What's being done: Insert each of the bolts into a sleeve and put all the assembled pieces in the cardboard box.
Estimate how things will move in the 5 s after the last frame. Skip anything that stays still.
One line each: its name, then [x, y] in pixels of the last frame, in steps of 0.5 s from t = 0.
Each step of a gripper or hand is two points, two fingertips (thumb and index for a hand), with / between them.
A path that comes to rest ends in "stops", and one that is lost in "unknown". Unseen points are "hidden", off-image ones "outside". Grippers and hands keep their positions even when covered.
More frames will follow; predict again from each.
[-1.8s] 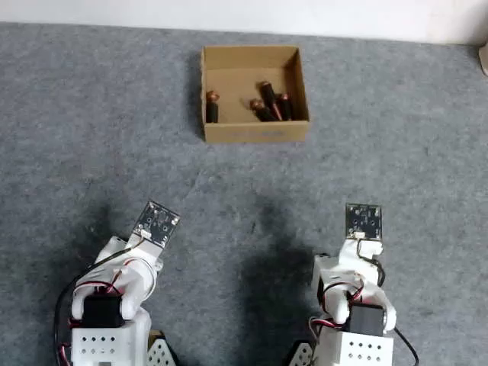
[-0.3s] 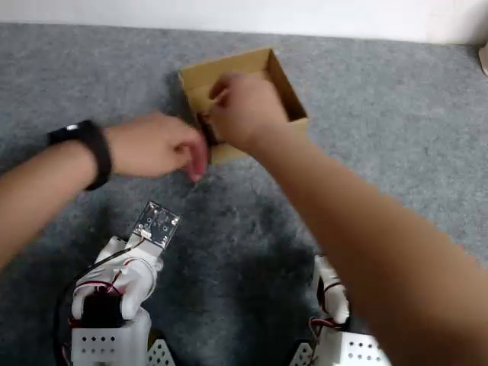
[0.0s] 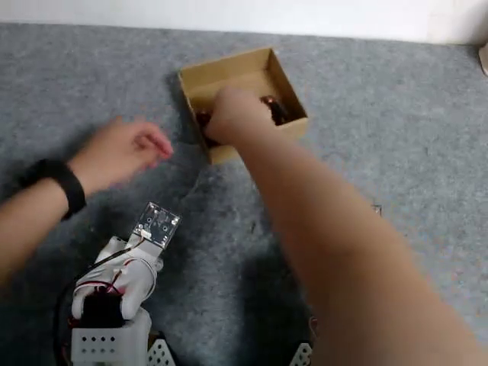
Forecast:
copper bolt: [210, 130] [179, 96] [175, 197] [169, 204] [165, 207] [165, 207] [165, 207] [165, 207] [171, 203] stops
copper bolt: hidden hidden hidden hidden [177, 136] hidden [156, 216] [156, 216] [162, 210] [165, 207] [165, 207]
copper bolt: hidden hidden hidden hidden [265, 100] hidden [214, 131] [121, 194] [143, 212] [152, 212] [152, 212]
copper bolt: hidden hidden hidden hidden [262, 115] hidden hidden hidden [244, 133] [221, 101] [140, 166]
black sleeve: [210, 133] [181, 96] [194, 189] [189, 186] stops
black sleeve: hidden hidden hidden hidden [199, 162] [222, 203] stops
black sleeve: hidden hidden hidden hidden [260, 95] hidden [240, 125] [226, 178] [225, 191] stops
black sleeve: hidden hidden hidden hidden [264, 115] hidden hidden hidden [242, 133] [225, 101] [221, 149]
hand on the left: [161, 154]/[171, 151] [172, 85]/[175, 77] [178, 180]/[178, 171] [171, 149]/[168, 140] [158, 160]/[157, 151] [148, 184]/[151, 173] [143, 161]/[143, 147] [119, 183]/[114, 174] [145, 191]/[137, 188] [156, 153]/[146, 137] [128, 167]/[126, 149]
hand on the right: [207, 132]/[213, 118] [174, 108]/[176, 84] [226, 130]/[220, 103] [190, 140]/[187, 113] [194, 137]/[191, 111] [235, 117]/[235, 97] [237, 133]/[239, 115] [225, 184]/[219, 161] [226, 143]/[225, 127] [221, 105]/[224, 89] [222, 157]/[217, 138]

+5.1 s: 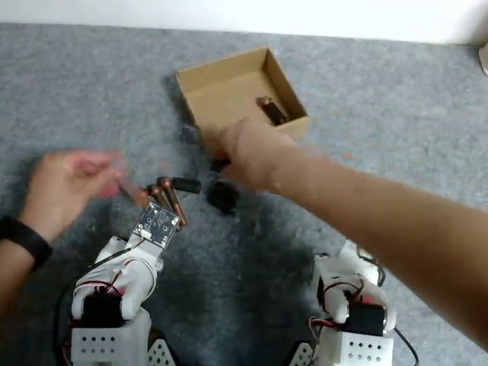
copper bolt: [152, 212] [153, 212] [153, 212] [153, 212] [155, 211] [157, 208] [159, 205] stops
copper bolt: [122, 185] [138, 217] [138, 217] [139, 217] [143, 215] [146, 213] [150, 211] stops
copper bolt: [276, 115] hidden [145, 137] [132, 196] [139, 225] [145, 223] [150, 222] stops
black sleeve: [222, 164] [234, 180] [234, 181] [232, 182] stops
black sleeve: [274, 113] hidden [170, 131] [226, 167] [249, 181] stops
left gripper: [127, 248]/[133, 251] [127, 248]/[133, 251] [127, 248]/[133, 251] [127, 248]/[133, 251] [127, 248]/[133, 251] [127, 248]/[133, 251] [127, 248]/[133, 251] [139, 250]/[145, 253] [107, 209]/[113, 211] [92, 189]/[98, 189] [94, 186]/[100, 187]
right gripper: [322, 255]/[329, 255] [322, 255]/[329, 255] [322, 255]/[329, 255] [322, 255]/[329, 255] [322, 255]/[329, 255] [322, 255]/[329, 255] [322, 255]/[329, 255] [310, 255]/[317, 255] [315, 252]/[321, 252] [321, 242]/[328, 242] [327, 228]/[334, 229]
hand on the left: [121, 174]/[120, 156] [134, 193]/[132, 182] [140, 139]/[132, 123] [116, 186]/[116, 169] [131, 230]/[122, 194] outside outside outside outside outside outside
hand on the right: [223, 172]/[216, 153] [267, 120]/[268, 103] [165, 143]/[164, 118] [230, 165]/[223, 136] [303, 211]/[291, 181] outside outside outside outside outside outside

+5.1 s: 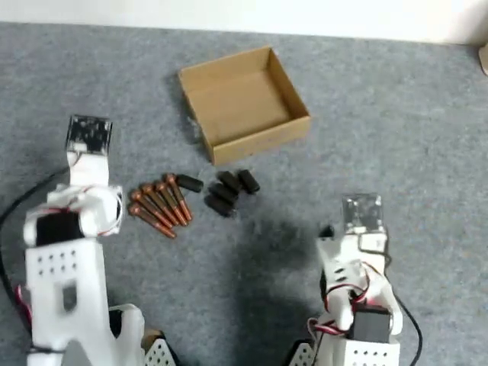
left gripper: [94, 185]/[100, 186] [102, 192]/[108, 192] [110, 198]/[117, 199] [116, 203]/[123, 204] [114, 203]/[121, 203] [111, 203]/[118, 203] stops
right gripper: [328, 225]/[335, 226] [305, 221]/[317, 218] [282, 217]/[298, 210] [261, 212]/[282, 201] [250, 202]/[271, 191] [239, 193]/[260, 181] [241, 191]/[256, 181] [246, 182]/[261, 175] [262, 207]/[275, 200] [269, 219]/[282, 212] [270, 221]/[284, 214]

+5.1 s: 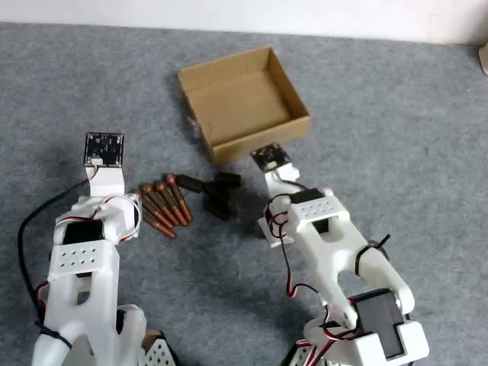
copper bolt: [172, 203] [172, 203] [172, 203] [172, 203] [172, 203] [173, 202] [176, 199] [179, 196] [179, 196] [179, 196] [175, 197]
black sleeve: [190, 183] [190, 183] [190, 183] [190, 183] [190, 183] [192, 181] [195, 178] stops
left gripper: [110, 203]/[117, 203] [110, 203]/[117, 203] [110, 203]/[117, 203] [117, 200]/[127, 200] [143, 192]/[170, 187] [157, 191]/[196, 182] [166, 194]/[206, 184] [164, 199]/[205, 193] [153, 194]/[187, 187] [158, 198]/[189, 191] [151, 200]/[181, 189]

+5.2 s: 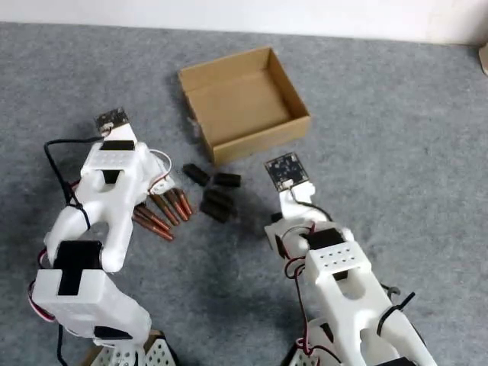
copper bolt: [172, 197] [170, 199] [169, 200] [167, 201] [165, 203] [166, 204] [162, 206] hidden hidden hidden hidden
copper bolt: [161, 204] [159, 204] [158, 205] [157, 206] [156, 207] [157, 207] [152, 213] [160, 182] [169, 151] [168, 137] [196, 166]
copper bolt: [149, 225] [148, 228] [147, 230] [146, 231] [145, 233] [145, 233] [139, 243] [139, 243] [139, 243] [139, 243] hidden
black sleeve: hidden hidden hidden hidden hidden hidden hidden hidden [252, 203] [220, 187] [226, 199]
left gripper: [146, 201]/[176, 188] [146, 204]/[172, 189] [140, 210]/[169, 193] [139, 210]/[165, 195] [137, 211]/[162, 197] [143, 205]/[161, 196] [145, 208]/[158, 204] [153, 178]/[167, 175] [161, 147]/[176, 145] [156, 130]/[175, 127] [182, 160]/[202, 155]
right gripper: [275, 220]/[289, 214] [275, 220]/[289, 214] [275, 220]/[289, 214] [275, 220]/[289, 214] [275, 220]/[289, 214] [275, 220]/[289, 214] [275, 220]/[289, 214] [263, 216]/[276, 207] [250, 211]/[263, 200] [211, 194]/[225, 180] [217, 211]/[233, 194]

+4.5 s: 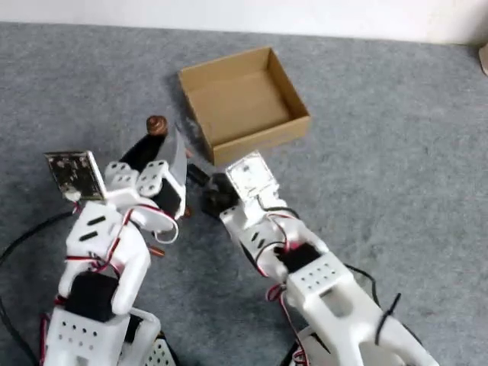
copper bolt: [168, 137] [196, 166] [201, 171] [208, 182] [215, 194] [222, 204] [226, 208] [228, 211] [239, 204] [257, 159] [262, 89]
black sleeve: [220, 187] [226, 199] [227, 201] [228, 204] [228, 207] [229, 210] [228, 211] [227, 211] [238, 204] [258, 160] [263, 90]
left gripper: [156, 130]/[175, 127] [182, 160]/[202, 155] [188, 165]/[207, 159] [196, 177]/[215, 172] [204, 188]/[223, 184] [211, 197]/[233, 196] [211, 193]/[252, 202] [191, 183]/[227, 192] [151, 170]/[159, 171] [134, 168]/[139, 170] [132, 167]/[136, 169]
right gripper: [211, 194]/[225, 180] [217, 211]/[233, 194] [218, 213]/[234, 195] [219, 215]/[235, 198] [220, 217]/[235, 201] [220, 218]/[235, 203] [219, 218]/[235, 201] [218, 218]/[234, 201] [228, 210]/[244, 194] [247, 165]/[264, 152] [255, 96]/[270, 87]

